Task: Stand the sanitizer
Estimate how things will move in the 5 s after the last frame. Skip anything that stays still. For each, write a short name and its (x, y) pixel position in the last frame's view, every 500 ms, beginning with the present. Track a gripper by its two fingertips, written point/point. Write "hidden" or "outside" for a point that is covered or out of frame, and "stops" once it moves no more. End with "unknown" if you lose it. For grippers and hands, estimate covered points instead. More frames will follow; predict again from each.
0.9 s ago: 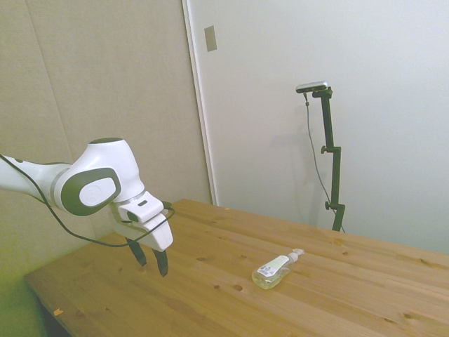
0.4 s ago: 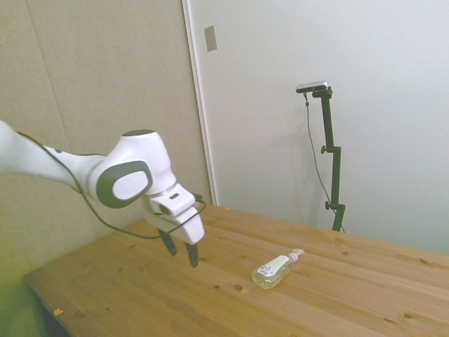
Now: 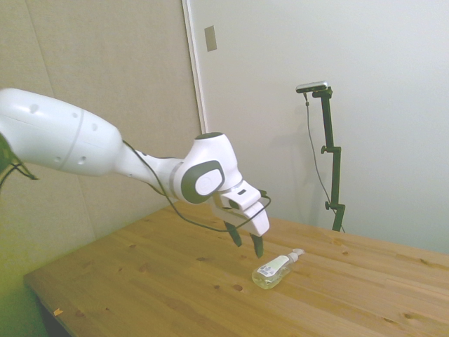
clear sanitizer pump bottle: (275, 270) (275, 270) (275, 270) (275, 270) (275, 270) (276, 271) (277, 271) (273, 255) (257, 238) (253, 219) (253, 218)
gripper: (260, 254)/(241, 243) (296, 244)/(278, 235) (305, 255)/(286, 245) (309, 261)/(291, 250) (313, 263)/(294, 252) (309, 262)/(297, 255) (306, 260)/(303, 258) (300, 237)/(300, 237) (265, 206)/(265, 206) (256, 191)/(255, 191) (252, 197)/(252, 197)

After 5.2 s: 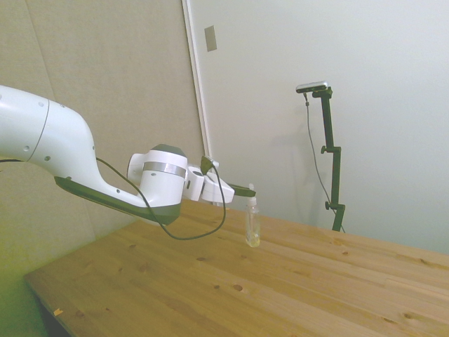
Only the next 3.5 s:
clear sanitizer pump bottle: (253, 220) (255, 232) (259, 235) stops
gripper: (251, 193)/(251, 193) (255, 205)/(255, 205) (259, 208)/(259, 208) (256, 209)/(252, 205) (251, 221)/(243, 213) (232, 244)/(220, 235) (215, 238)/(201, 232) (210, 219)/(189, 215)

